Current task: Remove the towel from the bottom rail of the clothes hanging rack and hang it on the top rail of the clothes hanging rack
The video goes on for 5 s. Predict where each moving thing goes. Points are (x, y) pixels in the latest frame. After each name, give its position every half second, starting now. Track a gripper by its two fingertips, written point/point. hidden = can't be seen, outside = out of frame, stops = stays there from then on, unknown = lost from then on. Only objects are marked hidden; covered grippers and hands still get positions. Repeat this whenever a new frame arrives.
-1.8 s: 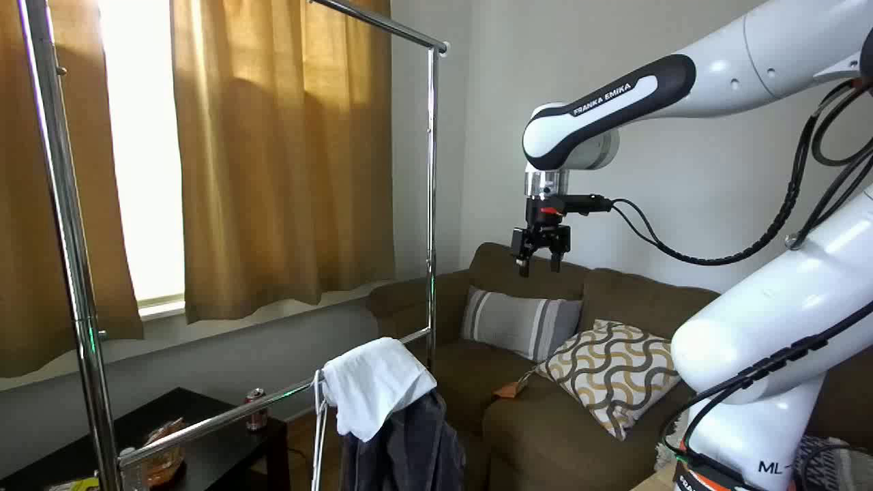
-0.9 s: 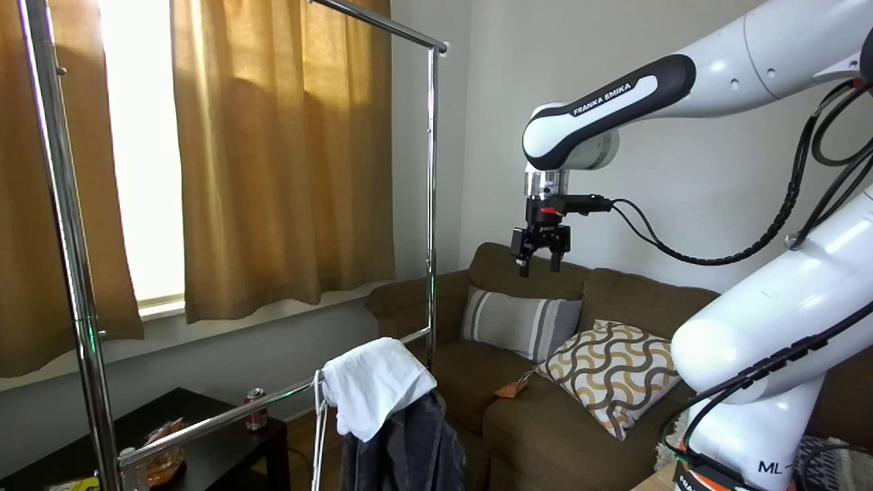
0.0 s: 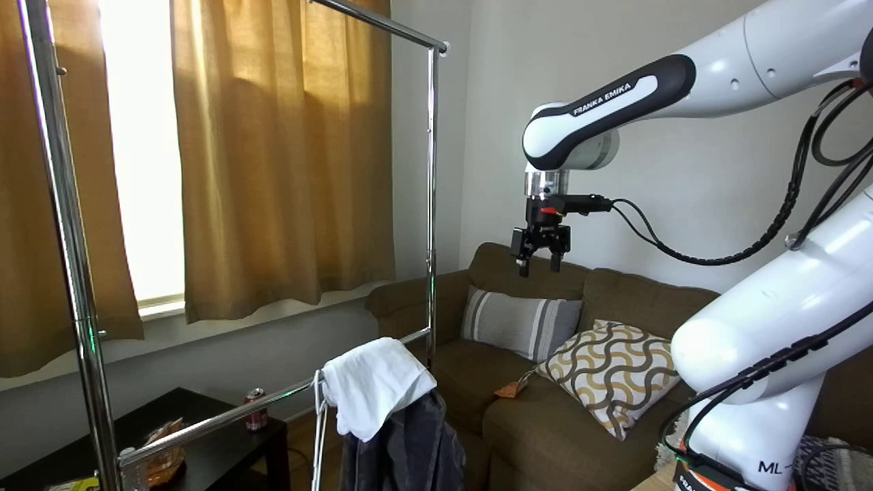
gripper: (554, 273)/(525, 278) (554, 273)/(525, 278) (554, 273)/(525, 278) (540, 284)/(513, 289) (497, 303)/(477, 312) (473, 324)/(456, 336) (468, 324)/(451, 335) (446, 345)/(431, 355) (425, 360)/(412, 369) (414, 373)/(409, 376) (409, 372)/(409, 373)

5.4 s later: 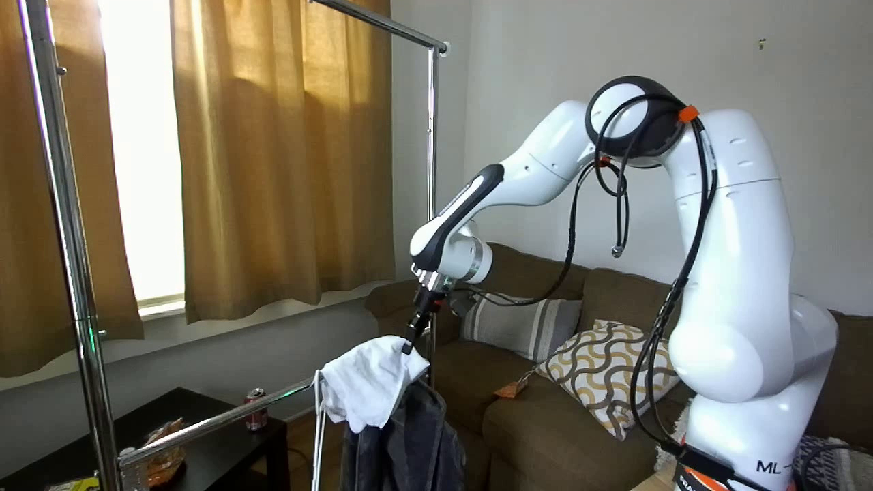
white towel: (371, 381) (376, 361) (381, 336) (380, 318) (377, 300) (374, 278) (372, 255) (368, 220) (364, 186) (367, 155) (378, 126)
gripper: (405, 353)/(405, 354) (402, 319)/(401, 320) (395, 286)/(394, 287) (385, 259)/(384, 259) (389, 261)/(388, 262) (385, 235)/(384, 236) (385, 196)/(384, 197) (379, 149)/(378, 149) (370, 106)/(369, 107) (369, 106)/(368, 106) (382, 76)/(381, 76)

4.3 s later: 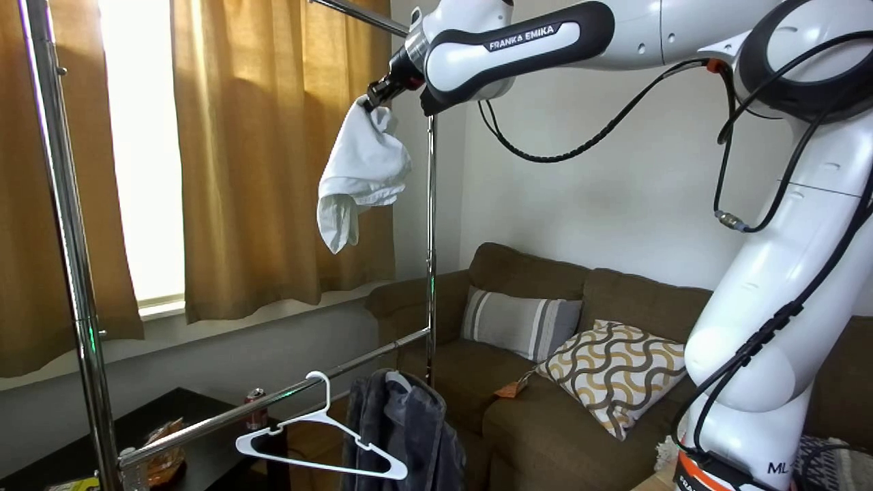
white towel: (362, 168) (373, 139) (384, 111) (393, 85) (395, 62) (381, 40) (367, 40) (380, 23) (380, 22) (375, 26) (374, 28)
gripper: (370, 107)/(369, 108) (372, 89)/(371, 89) (390, 53)/(388, 53) (397, 11)/(396, 12) outside outside outside outside outside outside outside

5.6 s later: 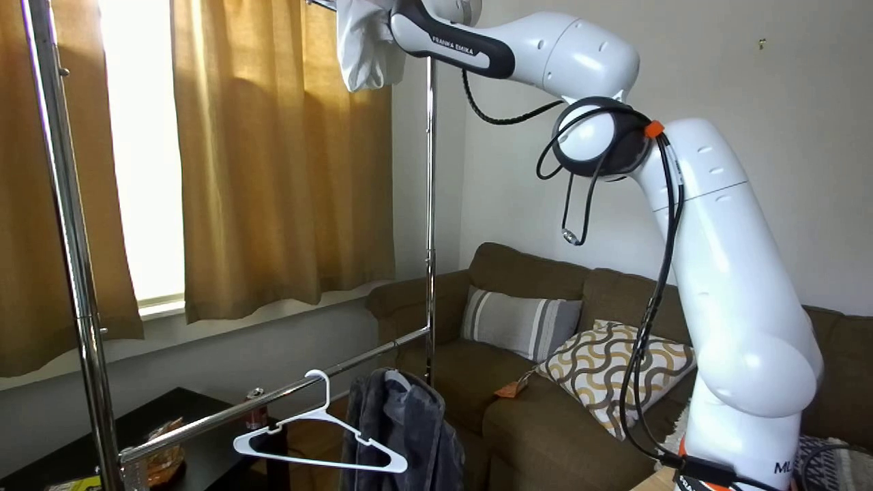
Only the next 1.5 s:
gripper: outside (375, 16)/(373, 16) (385, 18)/(369, 19) (398, 6)/(365, 5)

